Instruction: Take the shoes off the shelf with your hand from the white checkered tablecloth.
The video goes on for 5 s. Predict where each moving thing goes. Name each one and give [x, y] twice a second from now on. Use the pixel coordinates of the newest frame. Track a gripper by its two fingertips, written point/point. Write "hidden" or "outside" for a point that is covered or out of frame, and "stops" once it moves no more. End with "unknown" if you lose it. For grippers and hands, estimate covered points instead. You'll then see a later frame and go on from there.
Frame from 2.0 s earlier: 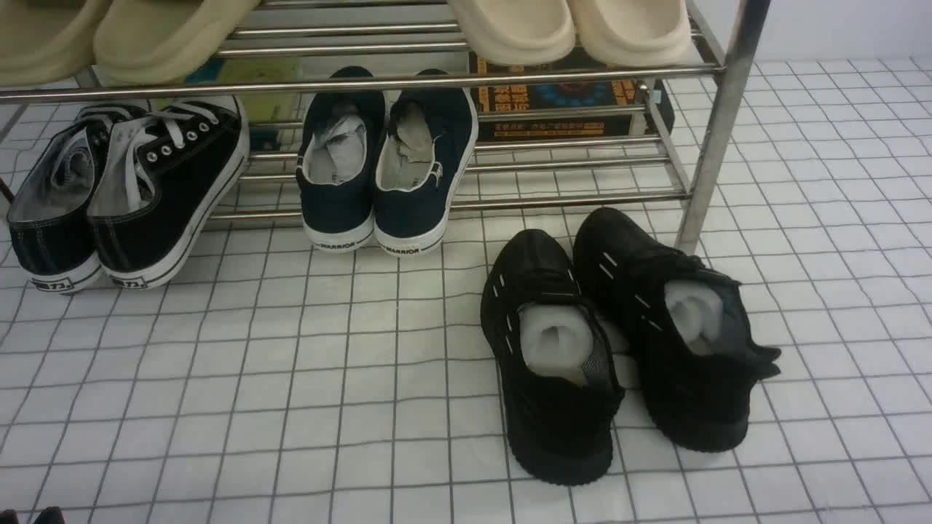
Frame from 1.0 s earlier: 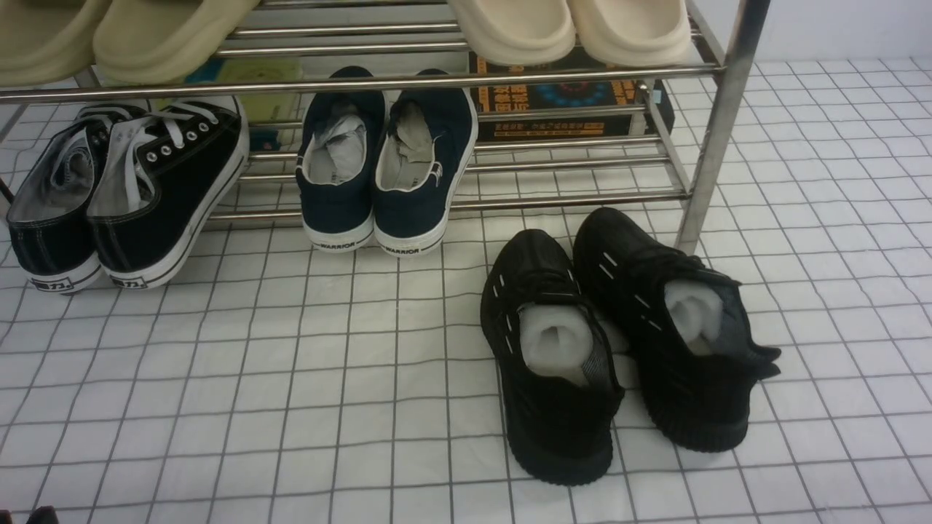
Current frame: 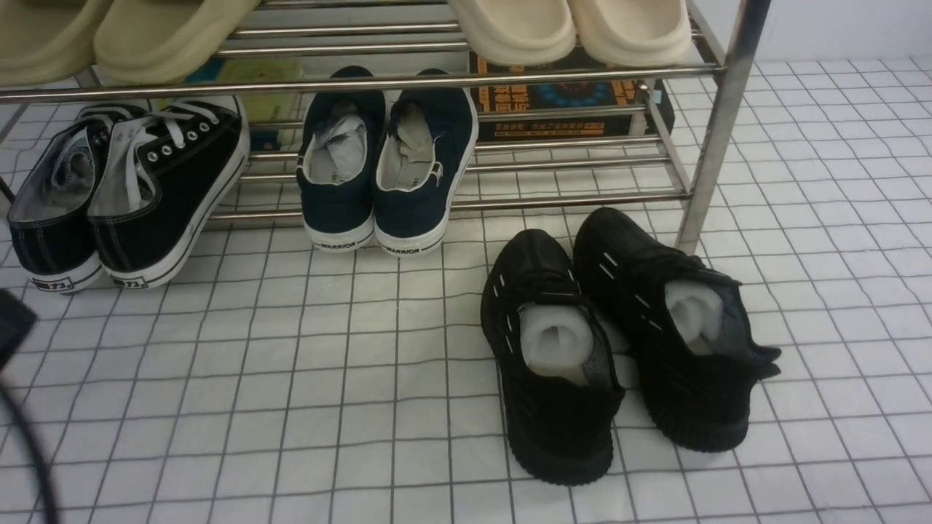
black canvas sneaker with white laces: [166, 192] [166, 192] [166, 192] [166, 194] [142, 221] [117, 249] [180, 335] [213, 358] [239, 376] stops
robot's left gripper: [9, 312]/[10, 312] [111, 265]/[114, 264] [122, 192]/[173, 183] [142, 202]/[193, 198] [167, 231]/[189, 230] [135, 252]/[137, 252] [237, 377]/[238, 377] [258, 367]/[260, 367] [244, 372]/[273, 372] [153, 247]/[157, 248] outside

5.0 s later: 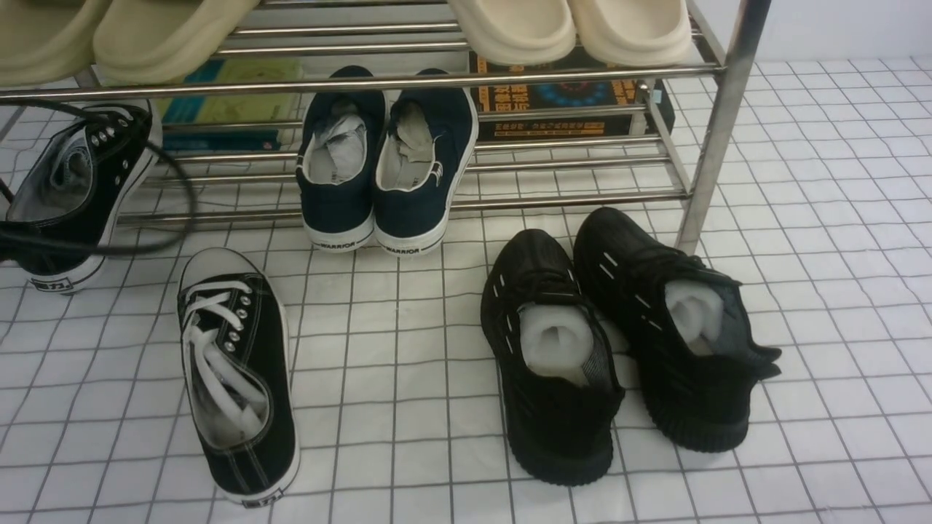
black canvas sneaker with white laces: [80, 195] [80, 195] [80, 195] [80, 195] [69, 225] [45, 299] [65, 378] [73, 401] [80, 407] stops
robot's left gripper: outside outside outside outside/[28, 215] [25, 266]/[31, 260] outside outside outside outside/[12, 435] [241, 510]/[242, 510] [306, 421]/[306, 422]

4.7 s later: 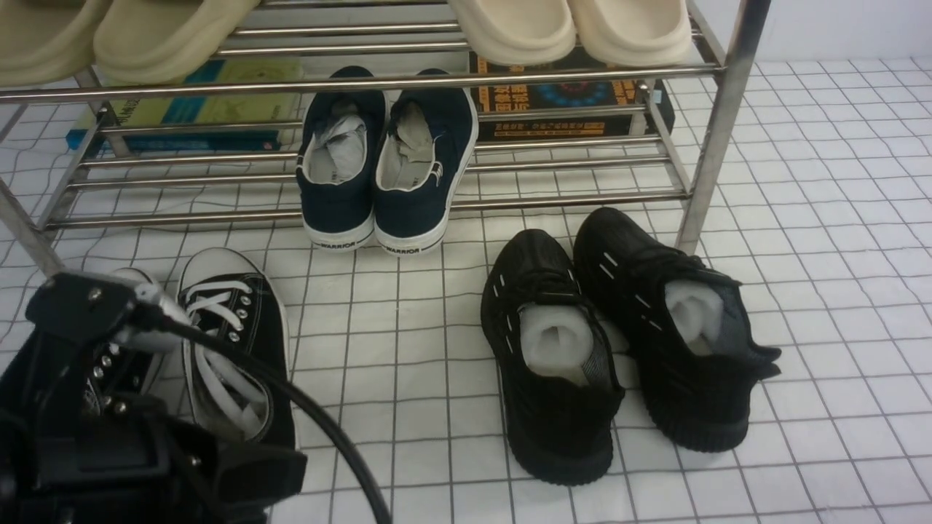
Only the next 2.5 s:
robot's left gripper: [294, 483]/[294, 483] [293, 377]/[293, 378] [214, 399]/[217, 400] [35, 515]/[41, 515] outside outside

